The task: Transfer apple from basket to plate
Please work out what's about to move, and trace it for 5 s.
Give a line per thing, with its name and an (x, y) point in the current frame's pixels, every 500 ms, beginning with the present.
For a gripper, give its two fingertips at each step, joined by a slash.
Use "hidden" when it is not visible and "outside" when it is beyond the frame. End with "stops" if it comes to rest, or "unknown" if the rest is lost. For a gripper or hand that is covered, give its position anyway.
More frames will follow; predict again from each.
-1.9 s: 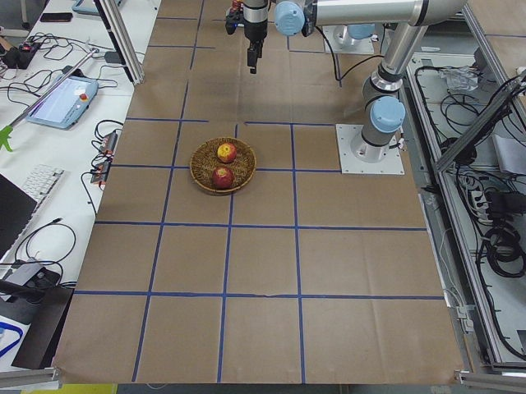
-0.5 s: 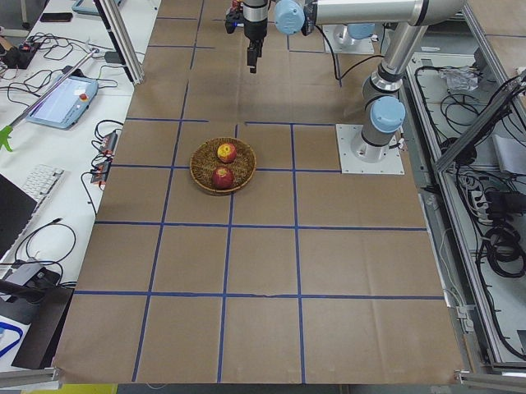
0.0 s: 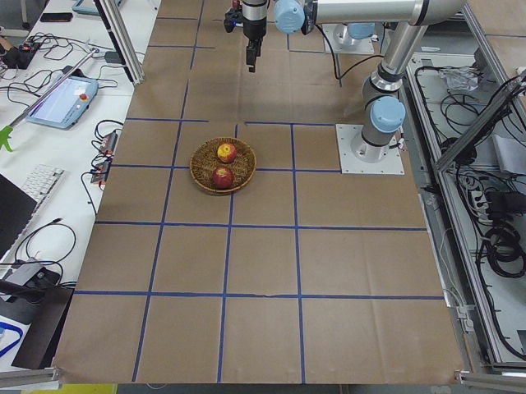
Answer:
red-yellow apple: (227, 153) (227, 153) (227, 153) (227, 153) (226, 150) (224, 145) (223, 140) (232, 110) (240, 81) (242, 79) (243, 77)
robot's left gripper: (252, 71)/(257, 57) (250, 81)/(256, 66) (233, 119)/(242, 103) (222, 149)/(232, 133) (223, 159)/(232, 144) (224, 159)/(231, 148) (222, 135)/(227, 126) (231, 99)/(234, 91) (241, 86)/(243, 79) (243, 80)/(245, 73) (245, 80)/(246, 73)

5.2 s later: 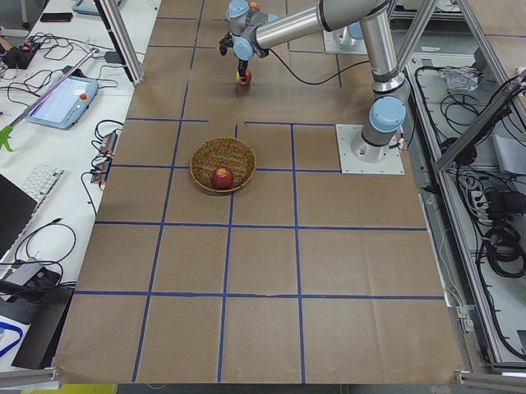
red-yellow apple: (244, 76) (244, 76) (244, 76) (244, 76) (244, 76) (244, 76) (244, 76) (244, 76) (244, 76) (241, 65) (238, 52)
robot's left gripper: (245, 81)/(246, 73) (244, 81)/(246, 70) (241, 65)/(245, 52) (249, 64)/(255, 49) (260, 64)/(266, 48) stops
robot's right gripper: outside outside outside outside (245, 20)/(247, 8) (238, 53)/(241, 41) (237, 72)/(241, 60) (242, 80)/(245, 67) (243, 84)/(246, 73) (240, 78)/(243, 70) (237, 40)/(239, 33)

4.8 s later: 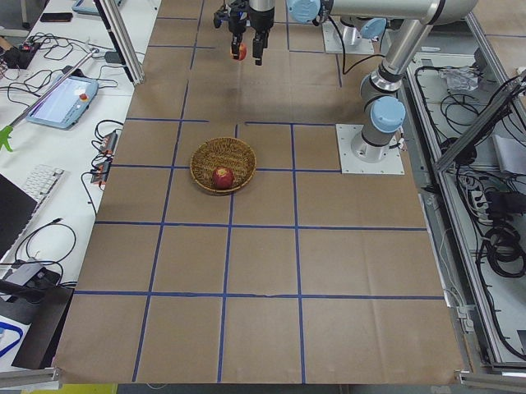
robot's right gripper: (238, 60)/(240, 53) (236, 15)/(238, 8) outside outside (245, 4)/outside (243, 4)/outside outside outside outside stops

